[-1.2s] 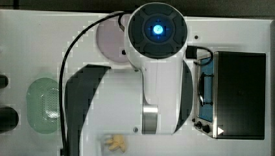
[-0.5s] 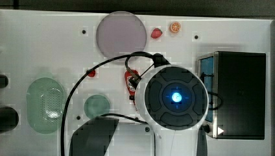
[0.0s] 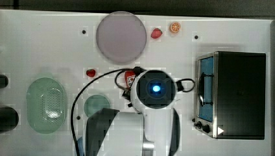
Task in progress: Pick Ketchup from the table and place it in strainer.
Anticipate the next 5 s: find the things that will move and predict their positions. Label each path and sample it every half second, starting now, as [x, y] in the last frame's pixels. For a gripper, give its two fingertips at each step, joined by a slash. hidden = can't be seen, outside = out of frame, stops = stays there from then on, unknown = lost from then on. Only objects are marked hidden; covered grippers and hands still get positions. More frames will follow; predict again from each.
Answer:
red ketchup bottle: [134, 88] [134, 88] [134, 88] [134, 88] [133, 88] [133, 85] [133, 83] hidden [64, 96] [30, 102] [42, 104]
gripper: [155, 108]/[133, 98] [149, 101]/[128, 101] [148, 91]/[129, 93] [146, 95]/[128, 97] [144, 93]/[130, 95] [142, 90]/[130, 92] [146, 85]/[130, 88] [115, 80]/[97, 84] [63, 99]/[46, 102] [35, 111]/[18, 112] [49, 114]/[28, 115]

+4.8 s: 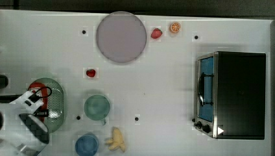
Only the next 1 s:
red ketchup bottle: [39, 104] [46, 105] hidden
gripper: [44, 112]/[27, 113] [55, 113]/[34, 113] [59, 76]/[33, 71]

